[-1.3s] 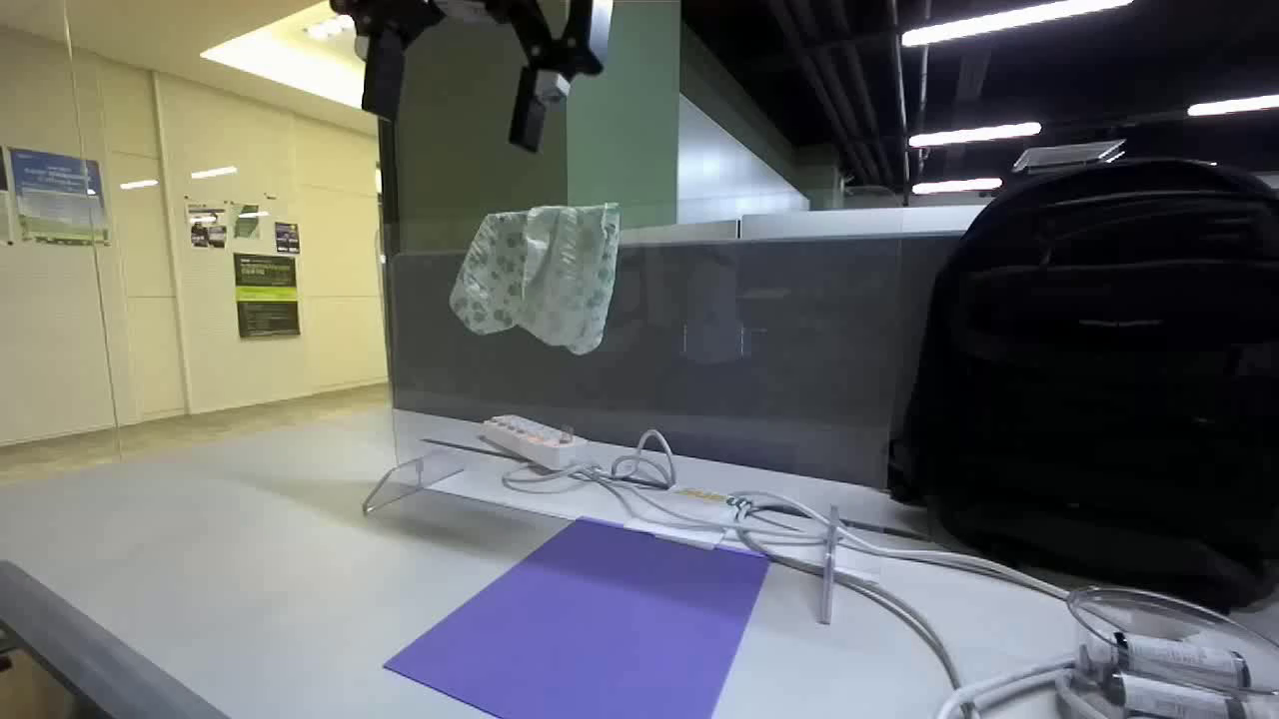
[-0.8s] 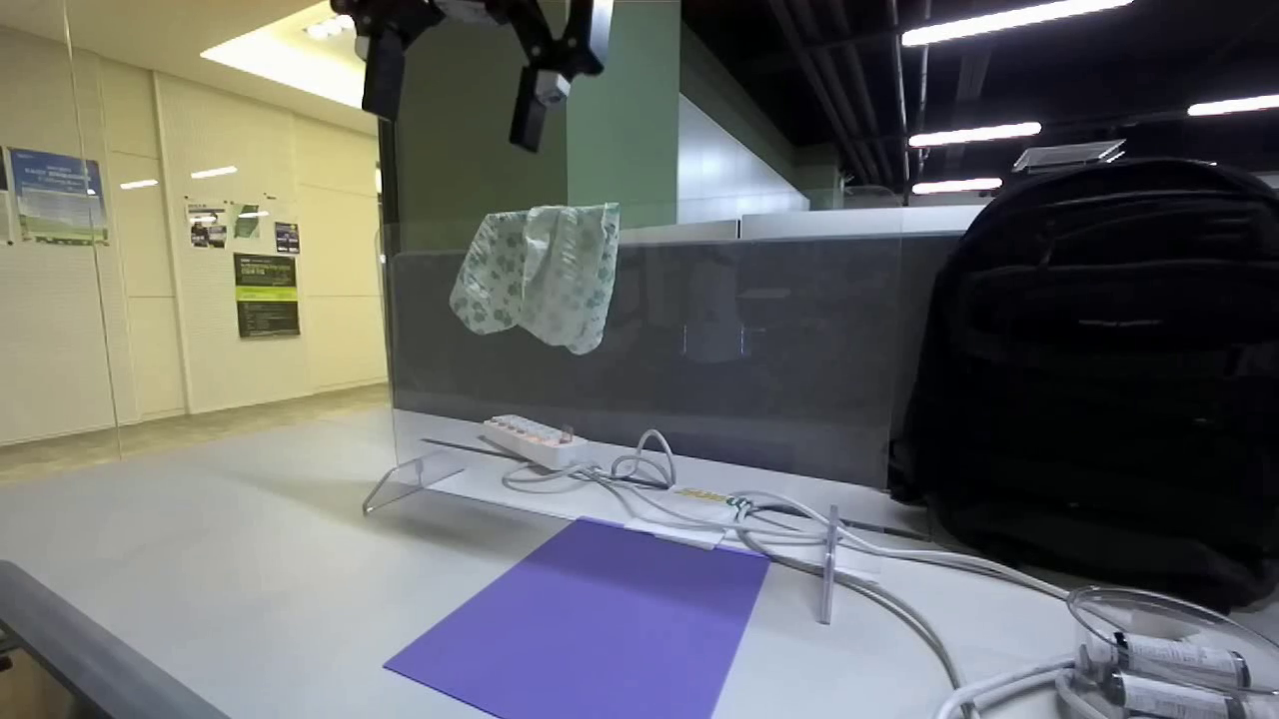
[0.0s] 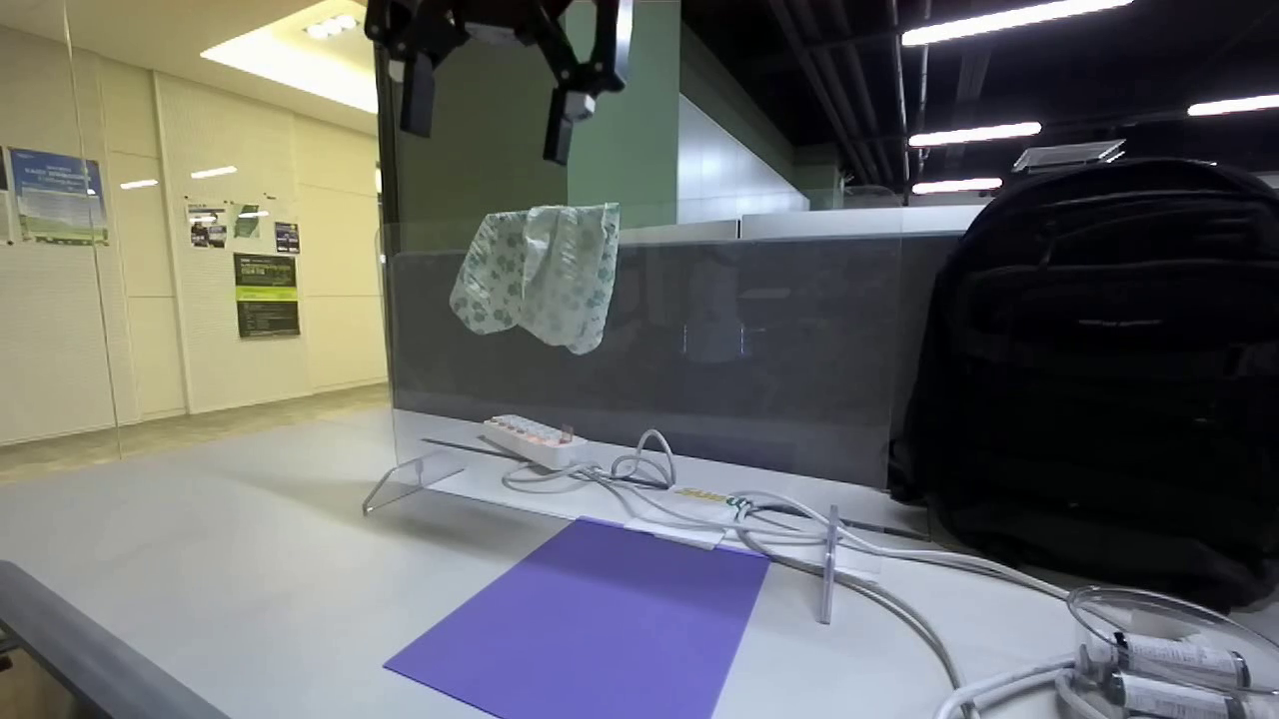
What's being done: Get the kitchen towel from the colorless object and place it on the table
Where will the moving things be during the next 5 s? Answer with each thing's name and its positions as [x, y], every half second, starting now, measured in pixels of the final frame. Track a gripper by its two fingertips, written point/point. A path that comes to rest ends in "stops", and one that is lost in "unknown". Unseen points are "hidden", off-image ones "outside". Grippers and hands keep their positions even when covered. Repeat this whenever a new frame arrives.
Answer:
gripper: [552, 160]/[423, 136] [561, 204]/[446, 192] [551, 217]/[444, 213] [567, 209]/[475, 221] [551, 217]/[473, 230] [547, 194]/[475, 212] [574, 208]/[503, 225] [569, 238]/[529, 246] [557, 259]/[555, 259] [565, 263]/[562, 263] [567, 260]/[526, 265]

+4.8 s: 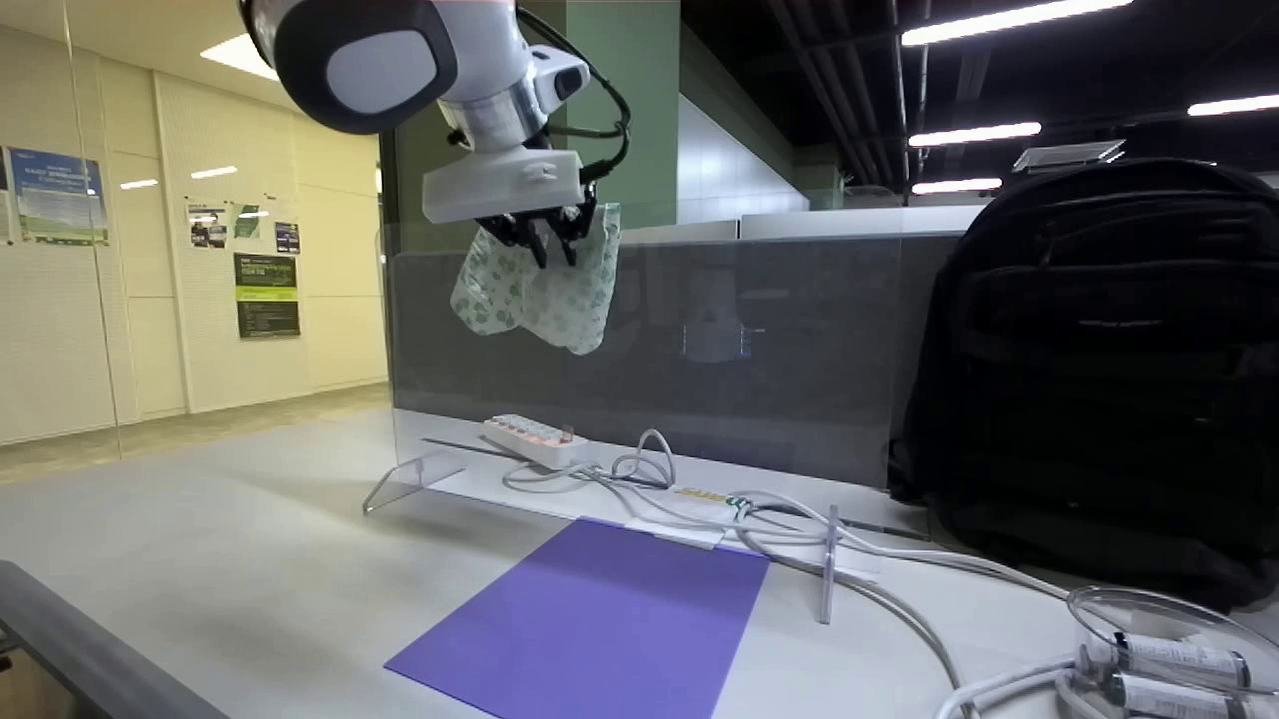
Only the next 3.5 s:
white kitchen towel with green pattern: [540, 274] [539, 274] [536, 274] [532, 276] [524, 293] [523, 332] [539, 407] [552, 467]
gripper: [572, 261]/[545, 264] [562, 258]/[501, 265] [551, 253]/[482, 259] [548, 259]/[511, 262] [536, 266]/[533, 266] [533, 331]/[531, 331] [564, 376]/[562, 376] [557, 393]/[540, 389]

